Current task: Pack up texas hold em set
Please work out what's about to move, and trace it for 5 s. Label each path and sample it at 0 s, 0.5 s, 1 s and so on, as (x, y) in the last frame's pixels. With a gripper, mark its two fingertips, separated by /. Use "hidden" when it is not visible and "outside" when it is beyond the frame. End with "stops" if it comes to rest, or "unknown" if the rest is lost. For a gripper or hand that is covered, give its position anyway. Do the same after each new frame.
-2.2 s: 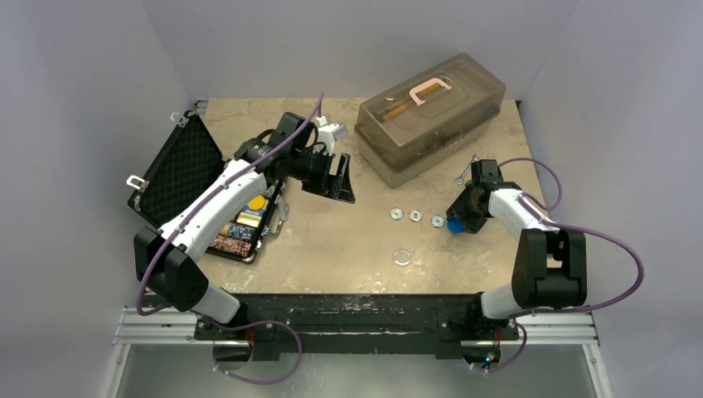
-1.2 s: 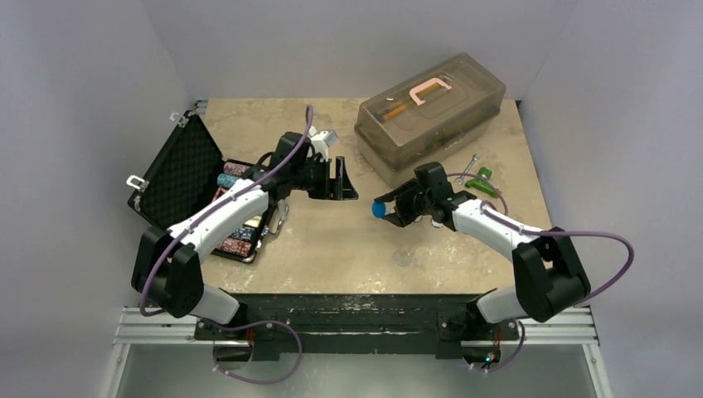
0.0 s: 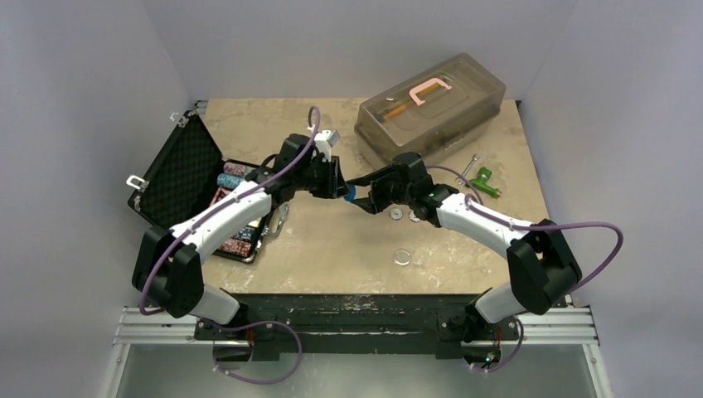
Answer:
blue round button: (349, 192) hidden hidden hidden (258, 197) (259, 197) stops
robot's left gripper: (344, 191)/(350, 191) (345, 191)/(346, 191) (291, 180)/(293, 181) (256, 187)/(257, 187) (258, 192)/(259, 192) (258, 194)/(259, 194) (257, 195)/(260, 194) (251, 196)/(258, 195) (243, 193)/(253, 191) (303, 186)/(312, 189) (317, 192)/(325, 196)
robot's right gripper: (348, 184)/(352, 199) (345, 179)/(351, 204) (378, 194)/(408, 203) (395, 212)/(428, 212) (394, 211)/(427, 211) (394, 211)/(427, 211) (393, 212)/(425, 212) (392, 212)/(424, 212) (391, 214)/(423, 214) (407, 226)/(439, 231) (392, 252)/(418, 250)

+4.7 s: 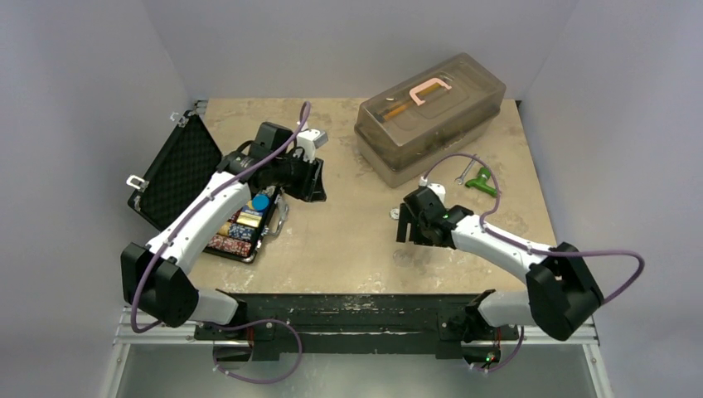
robot's left gripper: (317, 193)/(325, 197) (316, 191)/(325, 196) (315, 191)/(324, 196) (316, 193)/(325, 198) (315, 193)/(325, 198) (322, 199)/(331, 204) (341, 203)/(348, 202) (348, 215)/(355, 212) (355, 219)/(360, 217) (354, 220)/(355, 220) (312, 206)/(314, 206)
robot's right gripper: (402, 237)/(429, 240) (391, 255)/(415, 253) (393, 257)/(414, 256) (394, 256)/(412, 255) (393, 255)/(409, 254) (391, 246)/(405, 245) (372, 229)/(386, 225) (355, 222)/(367, 216) (352, 220)/(364, 214) (347, 221)/(367, 211) (369, 223)/(394, 213)

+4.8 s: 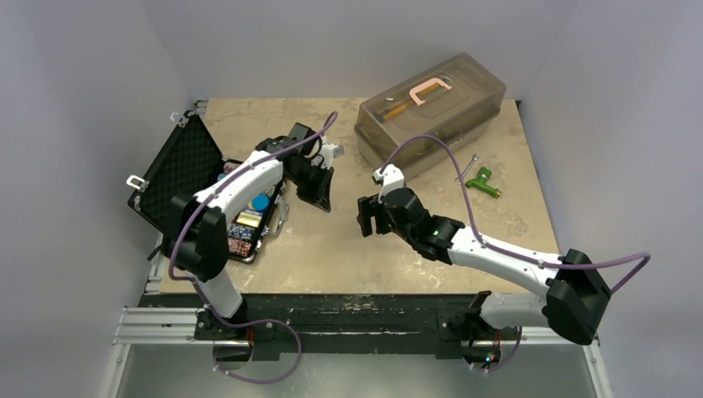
robot's left gripper: (328, 210)/(330, 210) (259, 200)/(260, 200) (245, 219)/(247, 219) (251, 218)/(253, 218) (248, 219)/(253, 219) (241, 220)/(253, 219) (227, 197)/(244, 195) (253, 147)/(273, 134) (313, 166)/(329, 157) (321, 175)/(337, 166) (322, 176)/(337, 166)
robot's right gripper: (359, 217)/(383, 207) (379, 228)/(404, 218) (379, 226)/(404, 217) (380, 227)/(405, 217) (380, 227)/(405, 217) (380, 227)/(405, 217) (380, 227)/(405, 217) (399, 229)/(426, 229) (430, 214)/(461, 226) (431, 212)/(450, 218) (432, 217)/(448, 222)

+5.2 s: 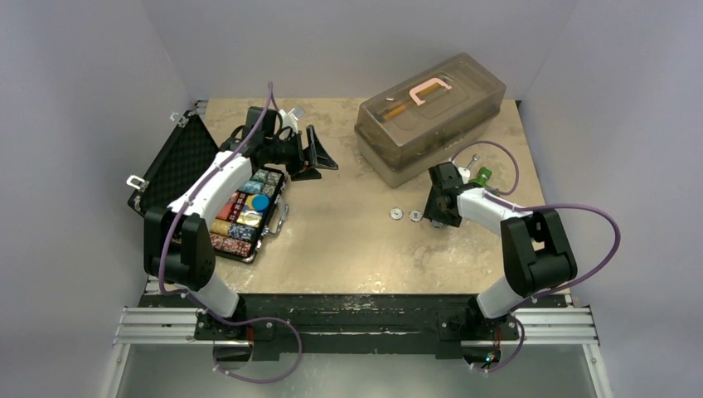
white poker chip: (437, 221) (437, 221) (437, 222) (436, 223) (435, 223) (433, 223) (432, 224) (426, 222) (416, 218) (399, 212) (378, 205)
robot's left gripper: (322, 176)/(337, 167) (322, 176)/(337, 167) (323, 176)/(337, 167) (323, 176)/(337, 167) (323, 176)/(337, 167) (323, 176)/(338, 167) (323, 176)/(338, 167) (324, 176)/(338, 167) (345, 196)/(361, 191) (358, 200)/(375, 203) (356, 194)/(371, 198)
robot's right gripper: (432, 218)/(448, 222) (433, 218)/(445, 222) (432, 218)/(444, 222) (430, 218)/(446, 223) (429, 219)/(444, 222) (430, 219)/(441, 221) (429, 221)/(439, 223) (423, 219)/(433, 223) (414, 213)/(423, 218) (399, 206)/(406, 212) (373, 200)/(378, 207)

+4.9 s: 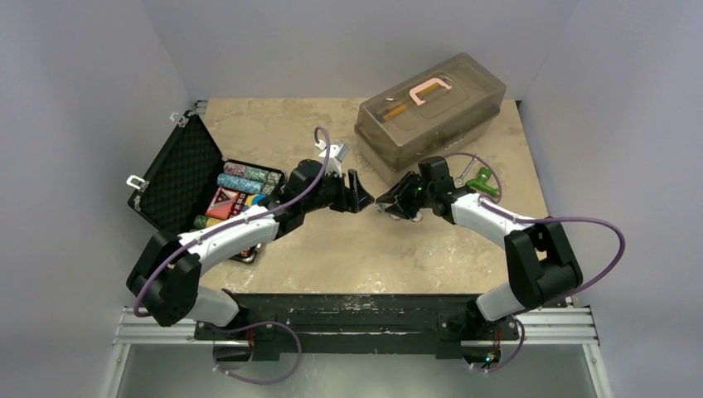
white poker chip: (381, 206) (369, 202) (362, 199) (357, 199) (338, 204) hidden hidden hidden hidden hidden hidden
robot's left gripper: (357, 195)/(373, 199) (355, 197)/(366, 200) (353, 200)/(362, 202) (354, 199)/(358, 200) (327, 209)/(329, 210) (261, 229)/(262, 230) (253, 232)/(254, 233) (250, 232)/(253, 234) (238, 211)/(250, 213) (278, 170)/(297, 165) (300, 165)/(316, 164)
robot's right gripper: (379, 201)/(385, 208) (365, 196)/(370, 204) (360, 191)/(365, 200) (356, 192)/(360, 201) (359, 194)/(381, 209) (380, 211)/(407, 209) (384, 220)/(411, 218) (385, 221)/(411, 218) (387, 224)/(414, 222) (411, 226)/(438, 234) (411, 210)/(427, 212)

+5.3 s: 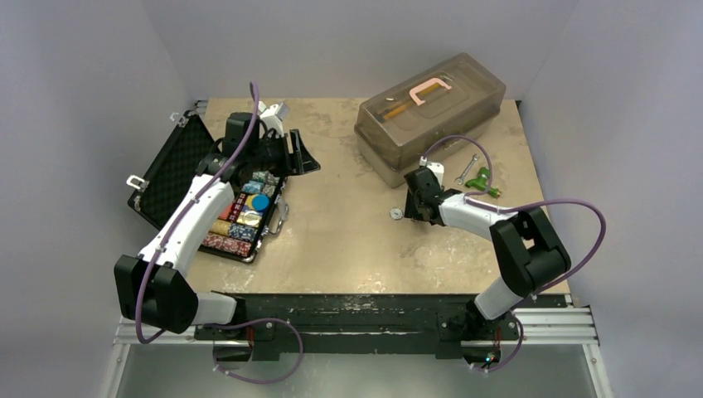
white poker chip: hidden hidden hidden hidden hidden (414, 218) (412, 219) (396, 217) (356, 219) (351, 221) hidden
robot's left gripper: (304, 167)/(319, 166) (304, 168)/(322, 166) (305, 170)/(323, 168) (306, 170)/(324, 169) (306, 170)/(324, 169) (307, 171)/(325, 169) (308, 172)/(325, 170) (313, 175)/(330, 172) (337, 193)/(351, 193) (298, 168)/(316, 167) (292, 167)/(311, 166)
robot's right gripper: (412, 212)/(427, 213) (410, 210)/(426, 212) (410, 212)/(425, 214) (409, 212)/(423, 213) (408, 213)/(422, 214) (408, 213)/(420, 214) (409, 216)/(420, 217) (404, 210)/(415, 212) (388, 199)/(399, 205) (336, 218)/(362, 210) (346, 225)/(362, 218)

